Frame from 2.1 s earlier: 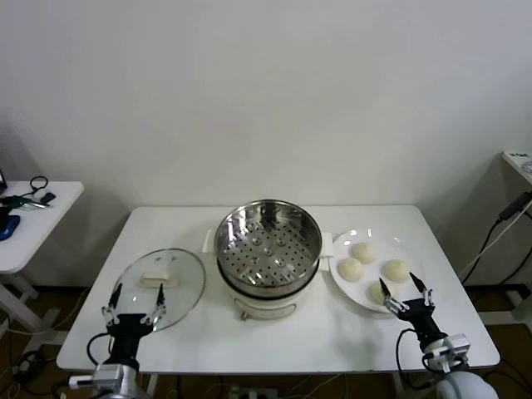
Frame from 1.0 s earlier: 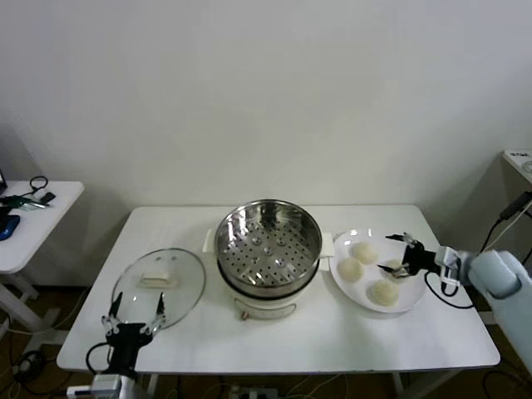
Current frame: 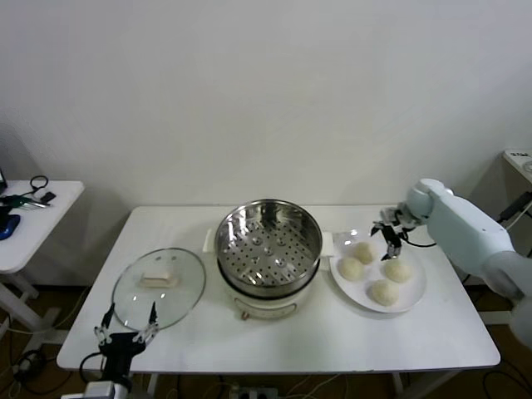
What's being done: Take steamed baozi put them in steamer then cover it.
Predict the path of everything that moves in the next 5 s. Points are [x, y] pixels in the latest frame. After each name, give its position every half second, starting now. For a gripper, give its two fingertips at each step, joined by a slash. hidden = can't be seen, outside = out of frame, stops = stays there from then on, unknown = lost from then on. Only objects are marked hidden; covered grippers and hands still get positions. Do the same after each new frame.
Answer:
white baozi: [363, 253] [363, 253] [363, 253] [364, 249] [357, 217] [313, 185] [276, 205] [267, 224] [271, 231] stops
robot's left gripper: [113, 303]/[152, 301] [108, 306]/[148, 304] [104, 306]/[145, 304] [103, 305]/[143, 302] [104, 305]/[145, 304] [109, 307]/[150, 308] [107, 311]/[148, 311] [104, 312]/[146, 313] [108, 310]/[149, 310] [105, 310]/[146, 310] [96, 305]/[139, 304]
robot's right gripper: [372, 237]/[382, 261] [362, 240]/[372, 263] [363, 244]/[372, 264] [365, 237]/[373, 256] [346, 198]/[358, 217] [292, 182]/[312, 197] [260, 207]/[284, 212] [258, 227]/[281, 228] [258, 230]/[287, 231] [265, 216]/[294, 221] [306, 188]/[326, 212]

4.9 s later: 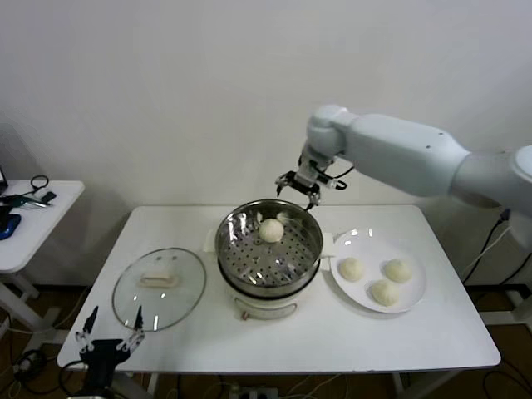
white baozi: [351, 269] [351, 269] [351, 269] [351, 269] [351, 269] [352, 268] [356, 248] [325, 203] [275, 199] [247, 228] [246, 236]
robot's left gripper: [96, 306]/[139, 305] [97, 302]/[140, 301] [97, 305]/[140, 305] [99, 308]/[142, 307] [101, 310]/[143, 310] [100, 312]/[142, 312] [101, 311]/[143, 311] [110, 306]/[152, 307] [113, 307]/[155, 309] [112, 304]/[153, 305] [109, 306]/[151, 307]
robot's right gripper: [294, 190]/[317, 210] [350, 211]/[359, 238] [364, 246]/[372, 273] [358, 255]/[365, 281] [352, 259]/[359, 283] [354, 258]/[360, 280] [353, 231]/[359, 253] [317, 185]/[322, 208] [265, 192]/[270, 216] [247, 223]/[253, 246] [246, 239]/[252, 262]

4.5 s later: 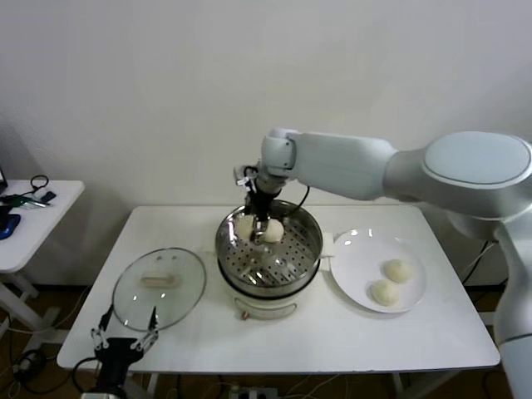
white baozi: [247, 228] [246, 236] [245, 245] [244, 252] stops
white baozi: [384, 292] [384, 292] [384, 292] [384, 292] [384, 292] [384, 292] [384, 291] [383, 291] [380, 281] [375, 258] [345, 214]
robot's left gripper: [112, 304]/[153, 305] [109, 306]/[151, 307] [108, 306]/[150, 307] [106, 306]/[147, 307] [105, 304]/[147, 305] [103, 310]/[145, 310] [101, 314]/[142, 314] [101, 315]/[142, 315] stops
robot's right gripper: [247, 223]/[253, 246] [246, 239]/[252, 262] [251, 230]/[259, 256] [298, 206]/[309, 233] [363, 227]/[374, 255] [384, 267]/[397, 295] [382, 281]/[394, 308] [380, 280]/[392, 307] [380, 278]/[392, 301] [367, 247]/[385, 267] [331, 211]/[358, 223]

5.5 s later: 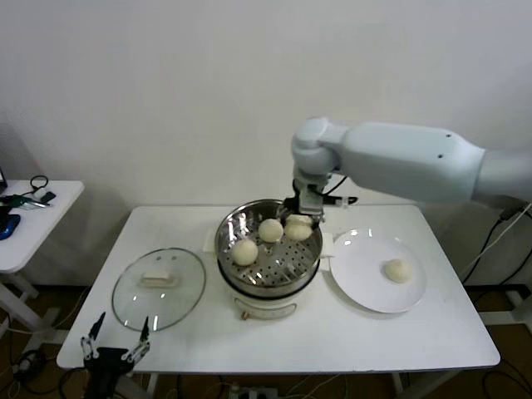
white baozi: [298, 228] [281, 255] [271, 273] stops
white baozi: [397, 270] [397, 270] [397, 270] [397, 270] [397, 270] [397, 270] [397, 270] [397, 270] [396, 267] [388, 251] [380, 234]
robot's right gripper: [284, 231]/[313, 234] [262, 268]/[290, 266] [258, 279]/[290, 276] [258, 270]/[291, 267] [274, 229]/[306, 237] [334, 208]/[352, 234] [386, 237]/[396, 264] [401, 257]/[409, 283] [400, 260]/[407, 285] [399, 260]/[404, 282] [393, 245]/[396, 267]

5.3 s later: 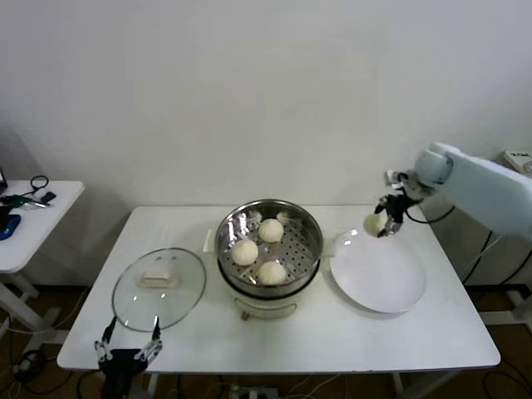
white baozi: [376, 224] [327, 199] [298, 218] [296, 233] [294, 249] stops
robot's left gripper: [114, 316]/[156, 316] [124, 315]/[164, 316] [125, 313]/[165, 314] [123, 310]/[163, 311] [124, 304]/[164, 305] [125, 302]/[164, 304] [121, 302]/[161, 303] [115, 292]/[157, 294] [110, 281]/[152, 287] [115, 270]/[146, 287] [145, 267]/[156, 289]
robot's right gripper: [377, 215]/[380, 237] [329, 188]/[332, 211] [298, 212]/[302, 235] [294, 233]/[299, 256] [297, 236]/[302, 261] [298, 228]/[303, 254] [301, 203]/[306, 231] [311, 184]/[304, 213] [336, 182]/[317, 205] [374, 195]/[348, 209] [396, 222]/[368, 232]

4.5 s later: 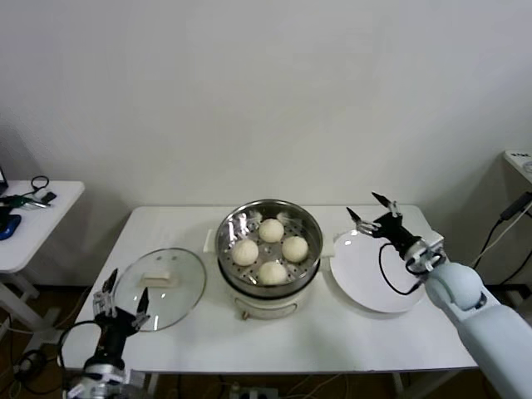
glass lid with white handle: [159, 288] [159, 288] [159, 288] [159, 288] [159, 287] [156, 284] [144, 278] [123, 272] [147, 254] [202, 238] [244, 235]
robot's left gripper: [115, 270]/[146, 287] [145, 267]/[156, 289] [154, 261]/[158, 282] [155, 256]/[158, 277] [156, 250]/[160, 269] [159, 256]/[160, 262] [149, 251]/[149, 253] [122, 242]/[123, 244] [134, 221]/[135, 223] [200, 204]/[200, 207] [255, 199]/[256, 202]
robot's right gripper: [374, 195]/[348, 209] [396, 222]/[368, 232] [402, 236]/[373, 246] [403, 241]/[374, 250] [404, 246]/[375, 255] [404, 247]/[375, 256] [407, 246]/[377, 255] [407, 243]/[378, 253] [399, 242]/[372, 252] [402, 244]/[374, 254] [409, 245]/[381, 255]

